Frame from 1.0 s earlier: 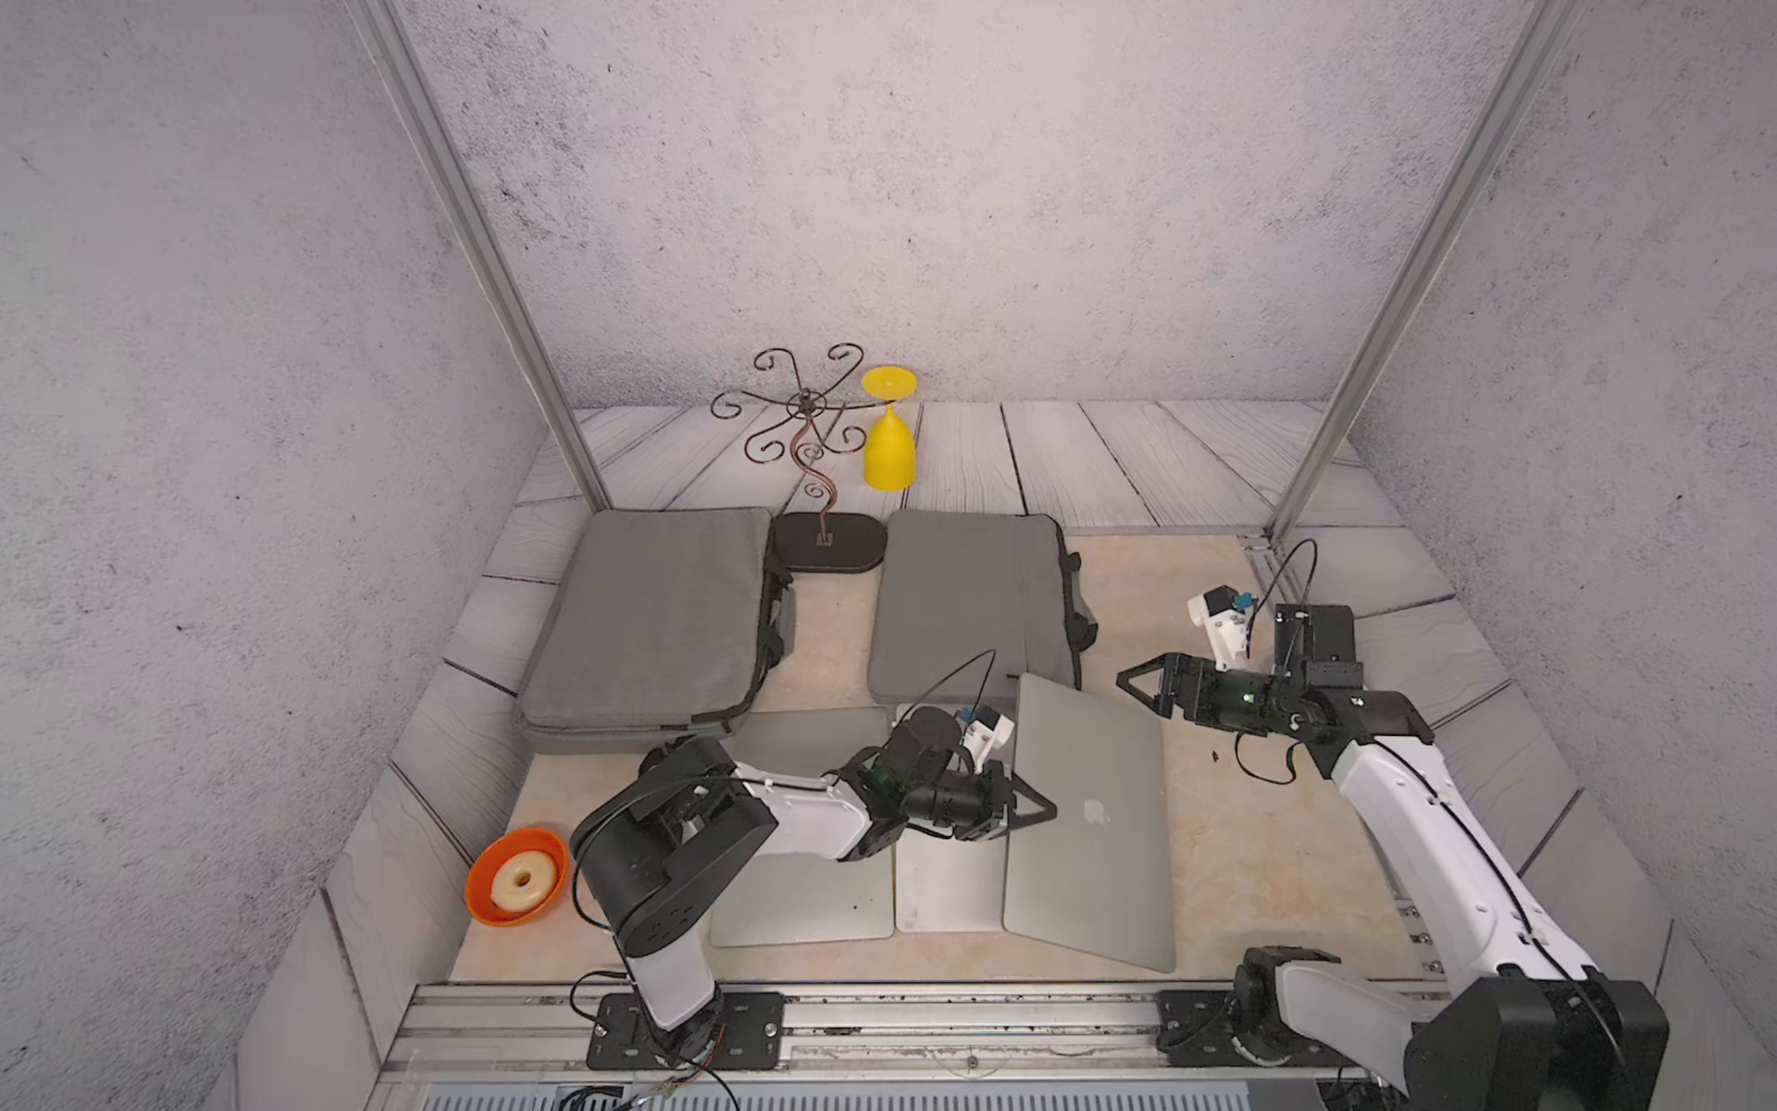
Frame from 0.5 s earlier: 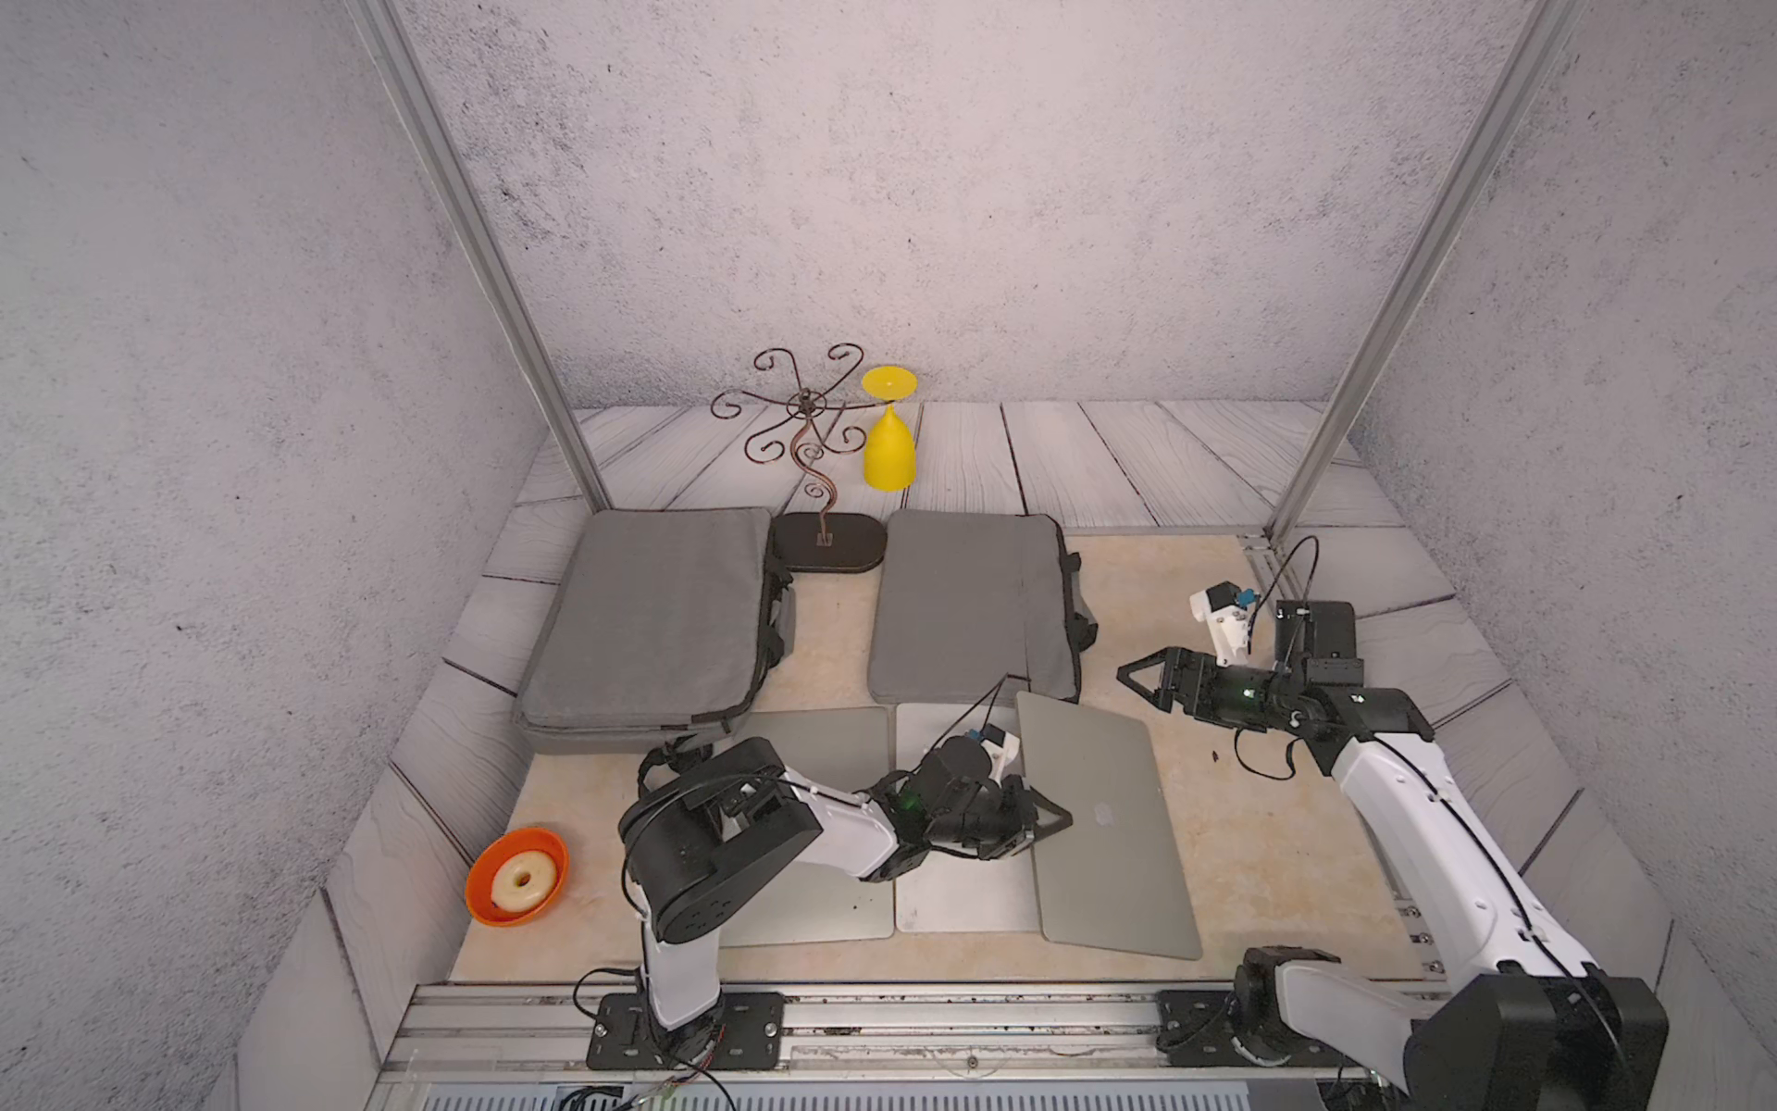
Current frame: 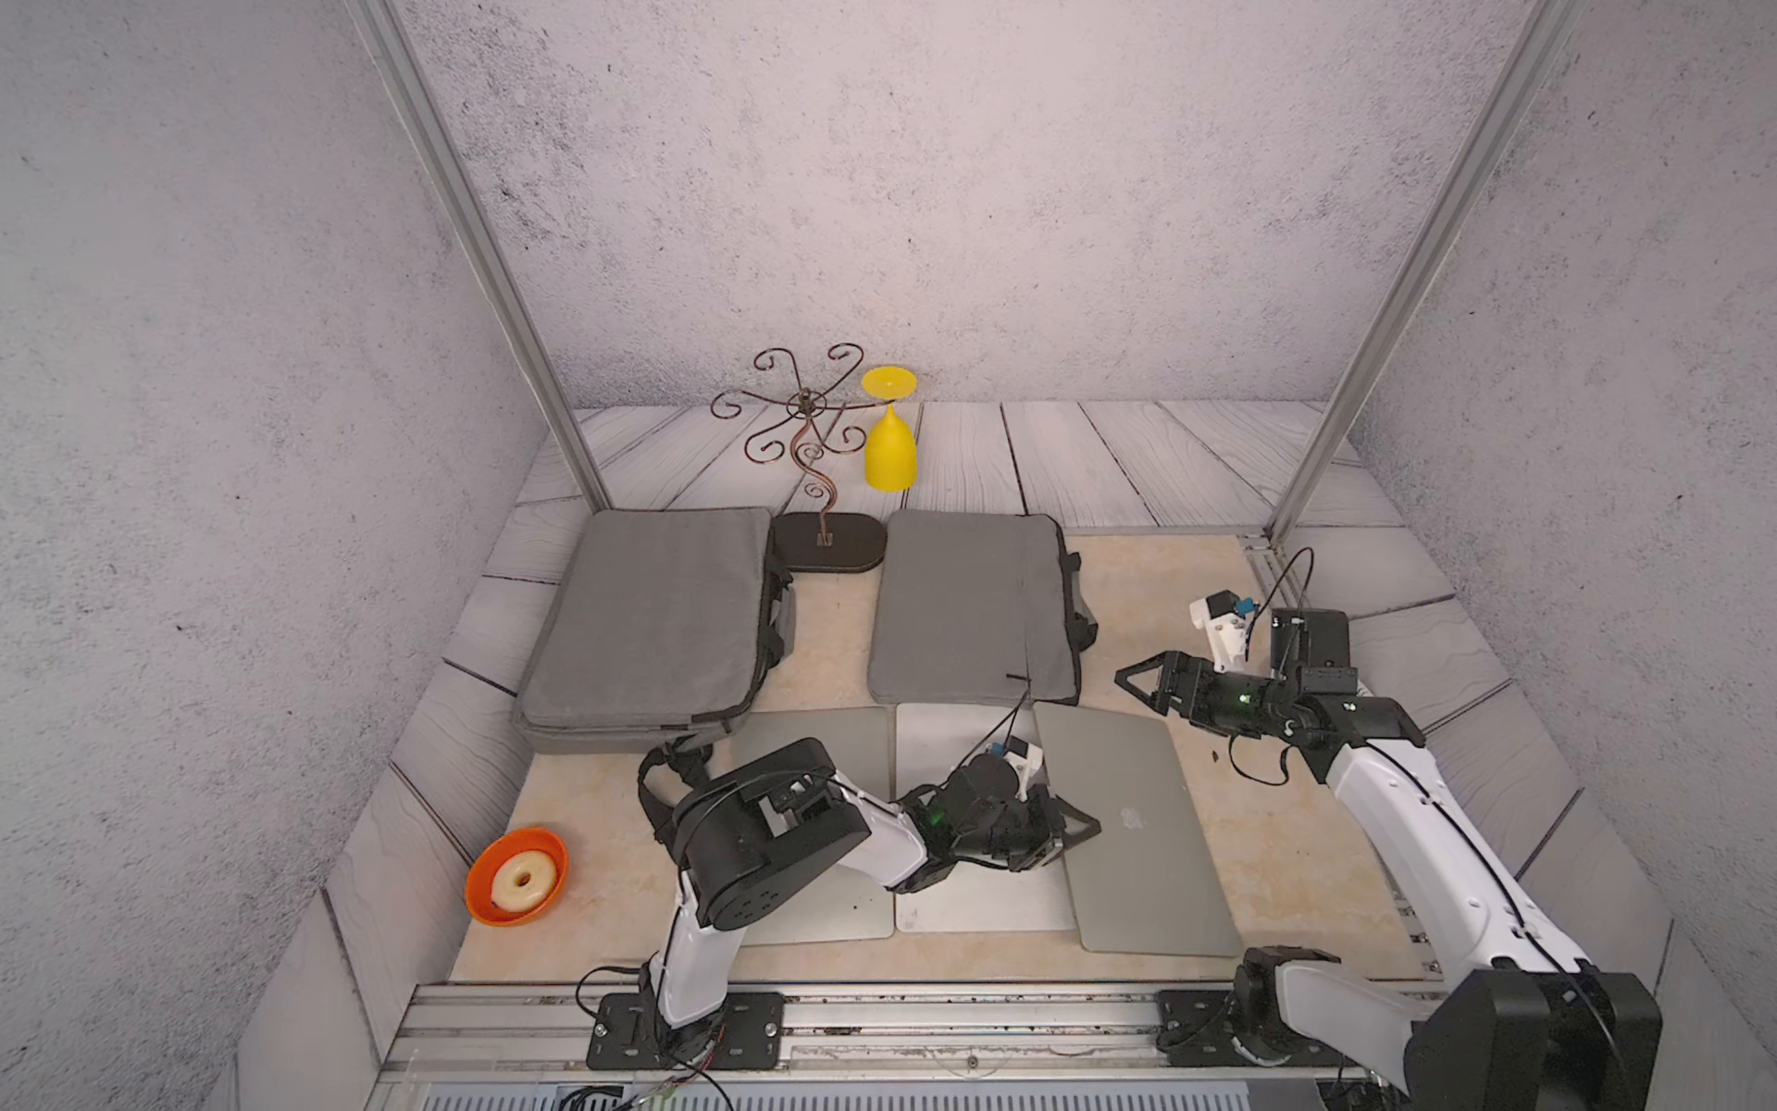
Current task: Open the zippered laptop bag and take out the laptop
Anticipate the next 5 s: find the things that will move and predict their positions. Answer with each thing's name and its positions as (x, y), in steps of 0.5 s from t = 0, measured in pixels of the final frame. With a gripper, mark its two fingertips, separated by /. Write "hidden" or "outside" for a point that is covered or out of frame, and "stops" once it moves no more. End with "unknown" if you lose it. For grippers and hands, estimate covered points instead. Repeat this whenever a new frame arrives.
grey laptop bag: (975, 608) (975, 608) (975, 608) (975, 608) (975, 608) (975, 608) (975, 608) (975, 608) (960, 622) (942, 638) (876, 642)
robot's left gripper: (1093, 830)/(1098, 826) (1121, 824)/(1126, 819) (1120, 833)/(1130, 822) (1091, 837)/(1115, 815) (1079, 833)/(1106, 814) (1037, 768)/(1070, 753) (887, 691)/(922, 679) (862, 690)/(895, 678) (885, 681)/(887, 680) (850, 695)/(853, 694) (767, 759)/(770, 758)
robot's right gripper: (1120, 676)/(1159, 693) (1119, 674)/(1158, 691) (1118, 683)/(1156, 700) (1117, 684)/(1154, 702) (1115, 689)/(1153, 708) (1108, 686)/(1147, 710) (1069, 680)/(1104, 708) (1044, 665)/(1074, 688) (1050, 675)/(1057, 682) (1038, 697)/(1041, 700) (976, 733)/(979, 735)

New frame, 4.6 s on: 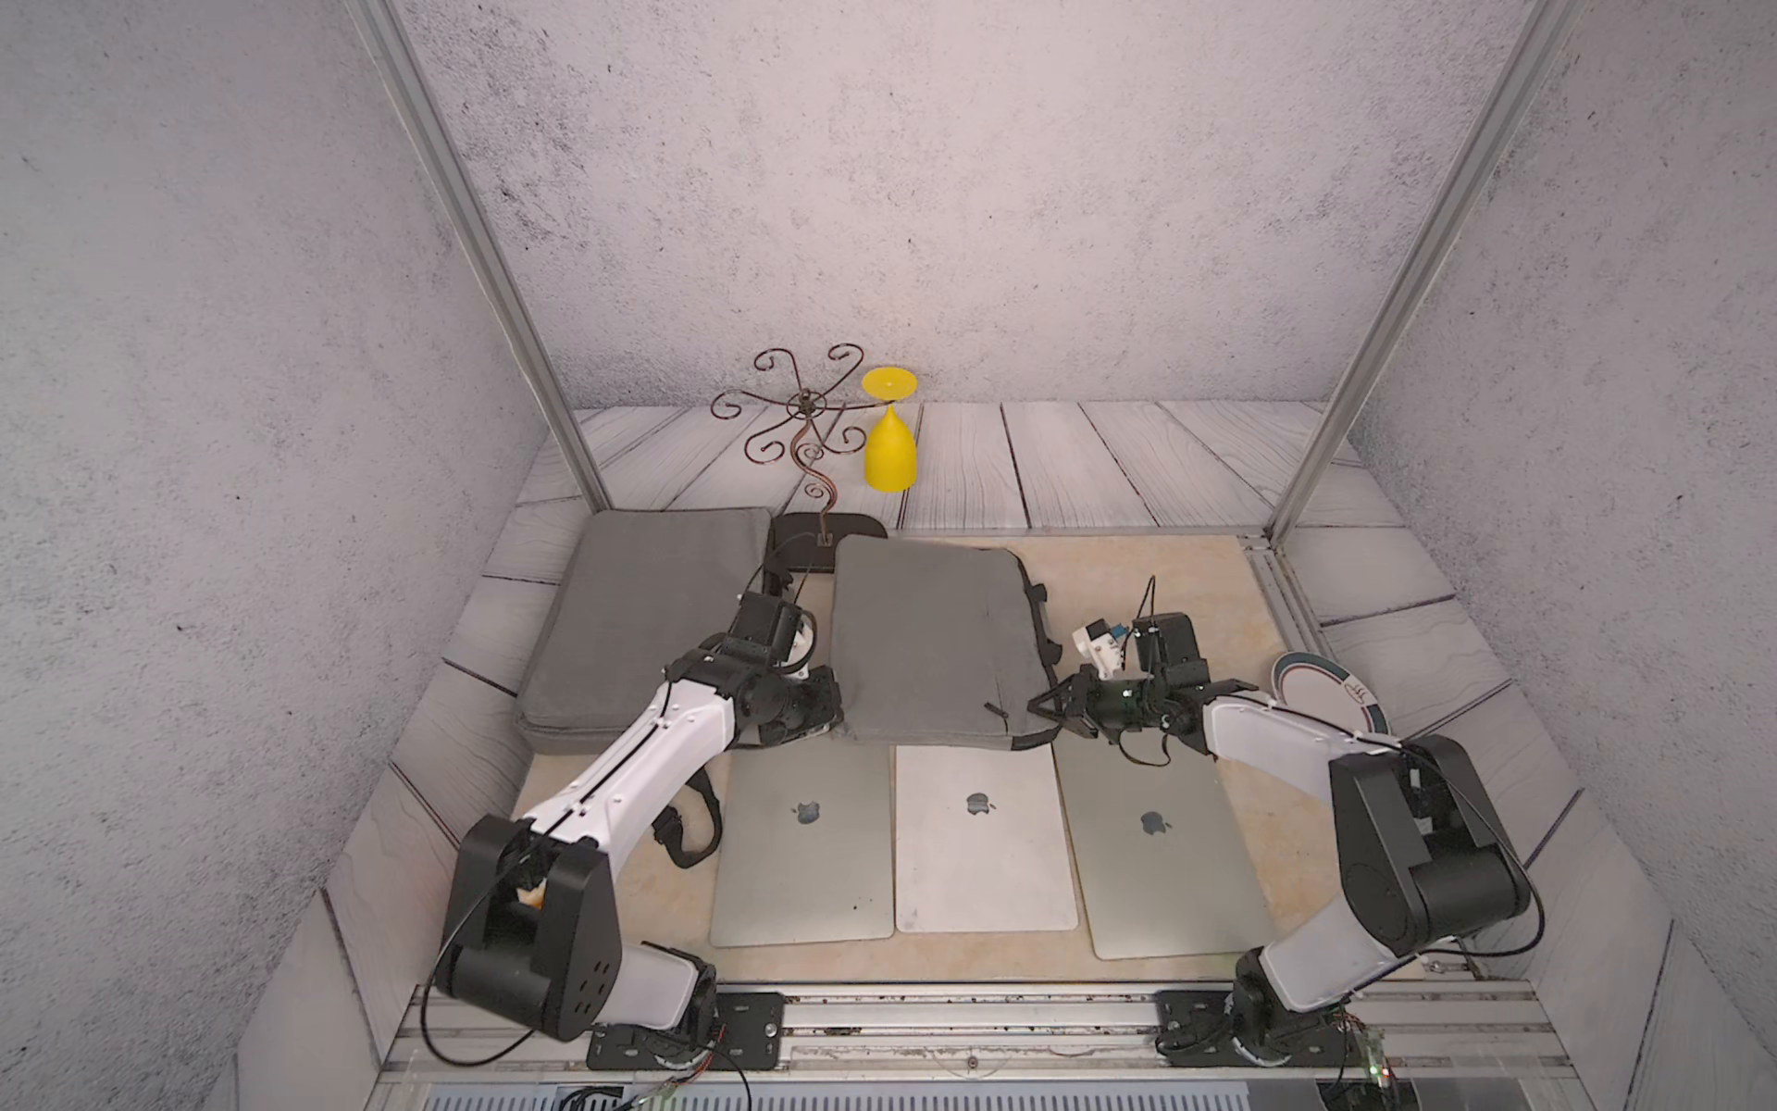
grey laptop bag: (938, 642) (860, 642) (782, 642) (713, 638) (682, 618) (657, 604) stops
robot's left gripper: (836, 716)/(839, 715) (747, 764)/(750, 763) (661, 751)/(664, 749) (594, 737)/(597, 735) (567, 710)/(570, 708) (528, 678)/(531, 676) (526, 675)/(536, 670) (516, 654)/(560, 636) (653, 683)/(710, 671) stops
robot's right gripper: (1029, 707)/(1032, 710) (959, 726)/(963, 728) (869, 693)/(872, 695) (802, 696)/(806, 697) (770, 681)/(777, 683) (755, 666)/(765, 667) (761, 674)/(779, 674) (862, 640)/(890, 639) (1061, 619)/(1111, 618) (1154, 666)/(1220, 674) (1173, 642)/(1241, 649)

